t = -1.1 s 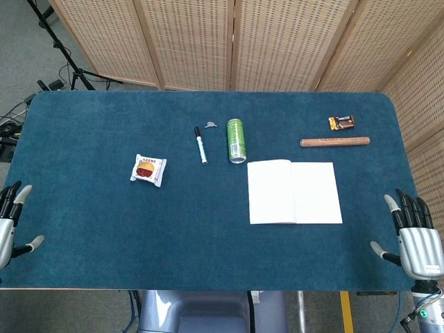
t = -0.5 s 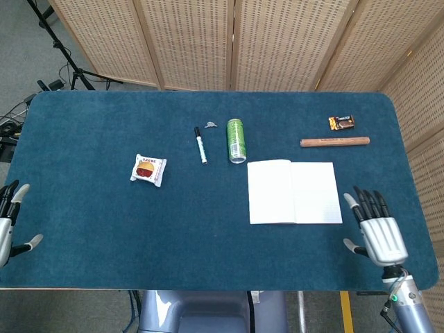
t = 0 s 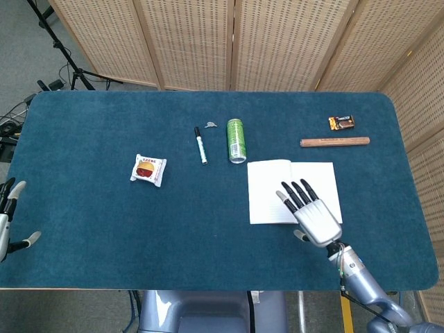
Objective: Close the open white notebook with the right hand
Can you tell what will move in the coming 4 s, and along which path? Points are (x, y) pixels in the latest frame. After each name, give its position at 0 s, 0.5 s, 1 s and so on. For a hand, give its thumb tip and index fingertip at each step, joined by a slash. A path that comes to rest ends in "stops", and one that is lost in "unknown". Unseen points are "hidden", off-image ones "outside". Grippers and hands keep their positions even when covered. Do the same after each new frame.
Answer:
white notebook with yellow spine: (294, 192) (294, 192) (294, 192) (293, 191) (291, 188) (295, 188) (311, 190) (320, 190) (322, 194)
right robot hand: (295, 232)/(277, 192) (277, 227)/(258, 190) (279, 226)/(259, 190) (278, 223)/(260, 190) (274, 216)/(261, 192) (276, 209)/(268, 191) (292, 205)/(286, 185) (316, 204)/(326, 181) (352, 207)/(378, 168)

